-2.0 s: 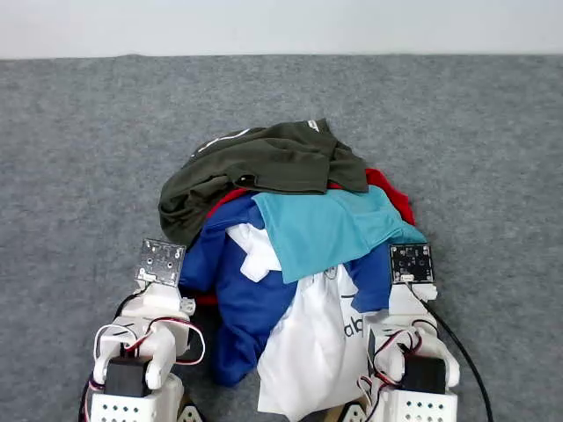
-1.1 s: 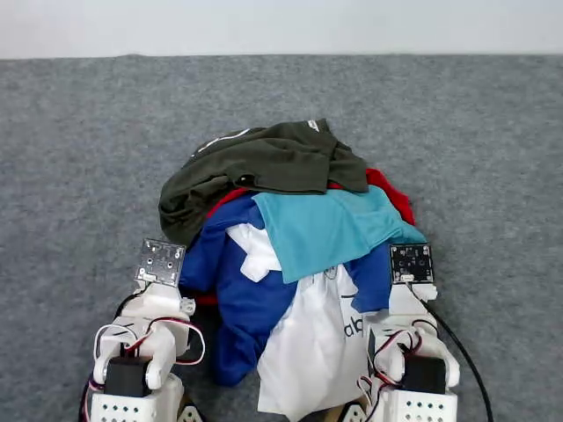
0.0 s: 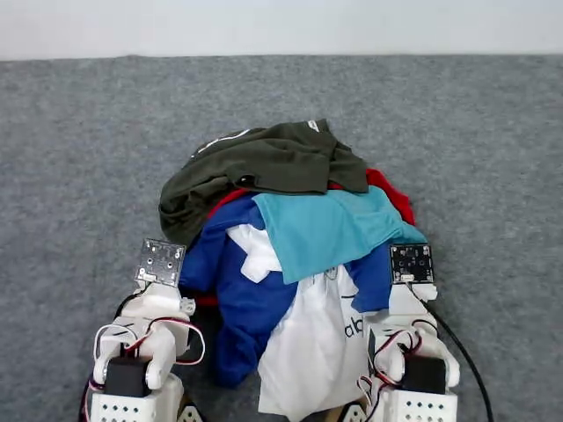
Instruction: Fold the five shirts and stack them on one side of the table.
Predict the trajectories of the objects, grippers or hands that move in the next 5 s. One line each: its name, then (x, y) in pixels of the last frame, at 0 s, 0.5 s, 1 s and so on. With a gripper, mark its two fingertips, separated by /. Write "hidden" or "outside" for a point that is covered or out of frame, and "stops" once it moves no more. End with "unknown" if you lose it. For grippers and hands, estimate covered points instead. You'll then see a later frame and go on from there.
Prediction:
teal shirt: (330, 229) (330, 229) (330, 229) (330, 229) (330, 229) (330, 229) (330, 229) (330, 229) (328, 228) (295, 212) (243, 204)
royal blue shirt: (266, 281) (266, 281) (266, 281) (266, 281) (266, 281) (266, 281) (266, 281) (266, 281) (265, 280) (249, 266) (210, 258)
white printed shirt: (308, 327) (308, 327) (308, 327) (308, 327) (308, 327) (308, 327) (308, 327) (308, 327) (307, 327) (286, 318) (242, 312)
left gripper: (176, 295)/(183, 296) (176, 295)/(183, 296) (177, 295)/(184, 296) (181, 295)/(188, 296) (184, 274)/(192, 276) (190, 252)/(212, 257) (197, 231)/(234, 240) (211, 225)/(257, 239) (231, 234)/(275, 254) (202, 203)/(225, 213) (180, 180)/(188, 183)

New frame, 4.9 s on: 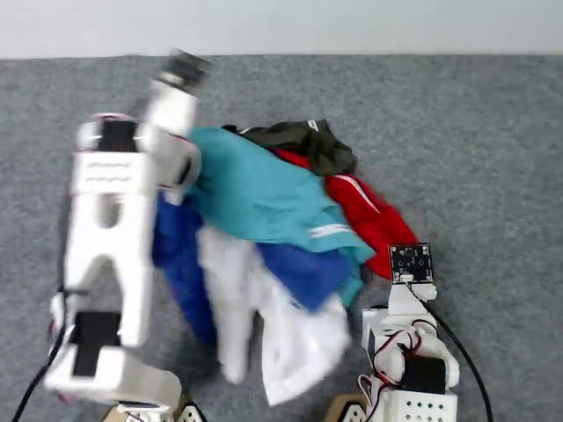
dark green printed T-shirt: (259, 172) (260, 171) (261, 170) (261, 170) (261, 170) (261, 171) (257, 178) (252, 183) stops
red shirt: (304, 218) (298, 219) (292, 220) (292, 220) (292, 220) (272, 215) (172, 193) (87, 205) (59, 219) stops
teal shirt: (271, 200) (164, 215) (57, 230) (56, 222) (55, 215) stops
royal blue shirt: (238, 255) (133, 268) (28, 281) (35, 269) (40, 258) stops
white printed shirt: (271, 312) (163, 310) (55, 308) (50, 304) (46, 301) stops
left gripper: (180, 180)/(188, 183) outside outside outside (145, 183)/(205, 190) (196, 199)/(236, 214) (97, 142)/(115, 148) outside outside (0, 202)/(12, 176) (79, 198)/(132, 191)

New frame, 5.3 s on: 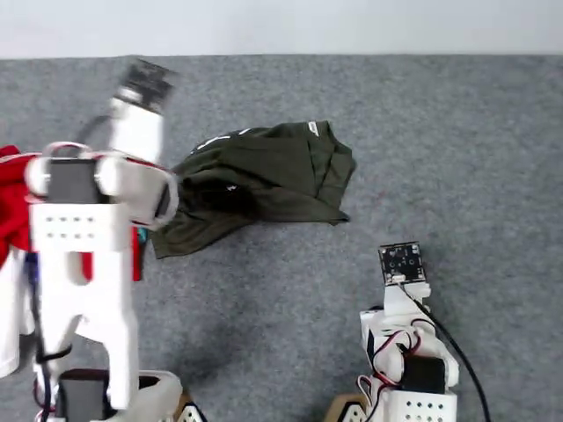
dark green printed T-shirt: (250, 185) (250, 185) (250, 185) (250, 185) (250, 185) (249, 184) (247, 184) (255, 178) (322, 185) (341, 192) (341, 192)
left gripper: (158, 193)/(251, 207) (172, 202)/(248, 213) (172, 211)/(239, 215) (139, 215)/(192, 218) (106, 220)/(145, 220) (106, 224)/(146, 224) (107, 229)/(148, 229) (139, 227)/(189, 230) (193, 236)/(237, 251) (254, 252)/(289, 270) (305, 262)/(330, 289)
right gripper: (390, 297)/(397, 296) (397, 272)/(408, 270) (406, 242)/(422, 237) (368, 226)/(389, 215) (330, 211)/(356, 193) (333, 194)/(350, 182) (338, 172)/(344, 169) (365, 126)/(372, 122) (457, 108)/(465, 105) (493, 108)/(501, 105) (492, 110)/(501, 106)

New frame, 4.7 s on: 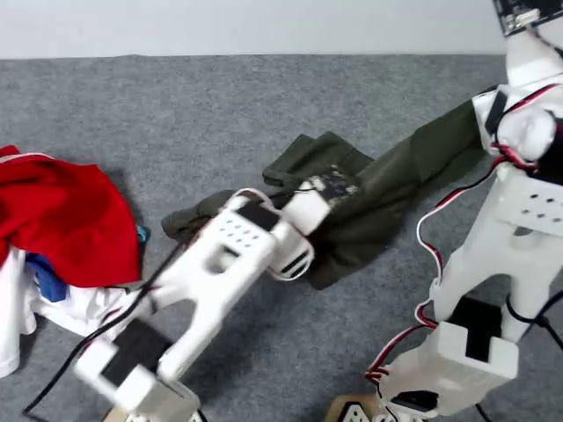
dark green printed T-shirt: (341, 192) (341, 192) (342, 186) (347, 169) (334, 161) (309, 216) (311, 255) (321, 269) (323, 278) stops
left gripper: (281, 259)/(315, 277) (321, 264)/(340, 296) (308, 246)/(314, 251) (229, 177)/(237, 181) (150, 108)/(158, 112) (57, 117)/(65, 119) (59, 151)/(68, 154) (156, 210)/(163, 215) (194, 241)/(210, 253) (184, 239)/(205, 255) (185, 231)/(195, 239)
right gripper: (493, 110)/(501, 106) (492, 110)/(501, 106) (498, 109)/(507, 106) (532, 107)/(541, 103) outside outside outside (431, 180)/(438, 176) (425, 179)/(432, 174) (425, 177)/(432, 172) (437, 177)/(444, 173)

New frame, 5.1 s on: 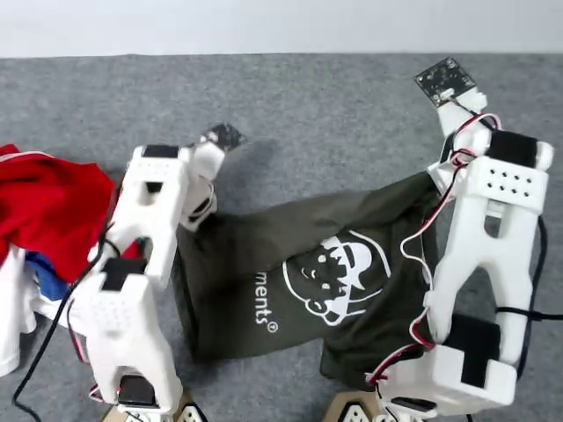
dark green printed T-shirt: (319, 275) (317, 269) (317, 269) (317, 268) (317, 267) (317, 266) (317, 266) (319, 261) (324, 249) (330, 240) (334, 246)
left gripper: (186, 229)/(194, 234) (180, 167)/(199, 171) (183, 193)/(208, 209) (183, 226)/(200, 241) (189, 232)/(204, 247) (196, 230)/(211, 247) (201, 231)/(212, 244) (198, 220)/(205, 225) (193, 182)/(200, 186) (188, 168)/(195, 173) (186, 208)/(196, 220)
right gripper: (441, 178)/(448, 173) (442, 174)/(449, 170) (442, 174)/(449, 170) (442, 174)/(449, 170) (442, 174)/(449, 170) (442, 174)/(449, 170) (442, 174)/(449, 170) (446, 169)/(453, 165) (453, 158)/(460, 154) (466, 138)/(473, 134) (467, 138)/(475, 133)

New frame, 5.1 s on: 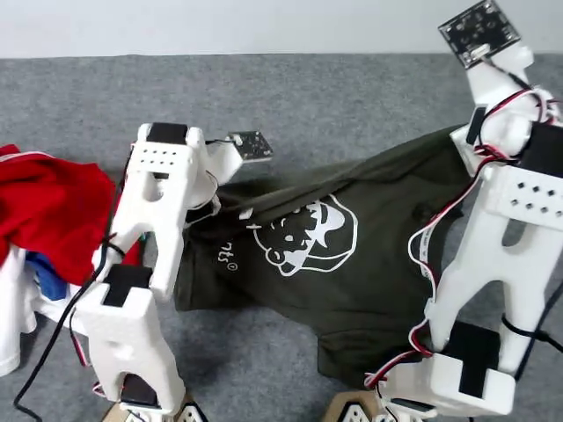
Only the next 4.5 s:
left gripper: (186, 218)/(197, 232) (185, 215)/(196, 230) (184, 211)/(196, 228) (183, 206)/(195, 223) (185, 200)/(195, 214) (189, 196)/(198, 207) (193, 192)/(201, 200) (201, 192)/(208, 199) (216, 195)/(223, 202) (216, 186)/(223, 193)
right gripper: (467, 139)/(474, 134) (466, 142)/(473, 138) (465, 146)/(472, 141) (464, 148)/(472, 143) (464, 149)/(471, 144) (464, 151)/(471, 146) stops

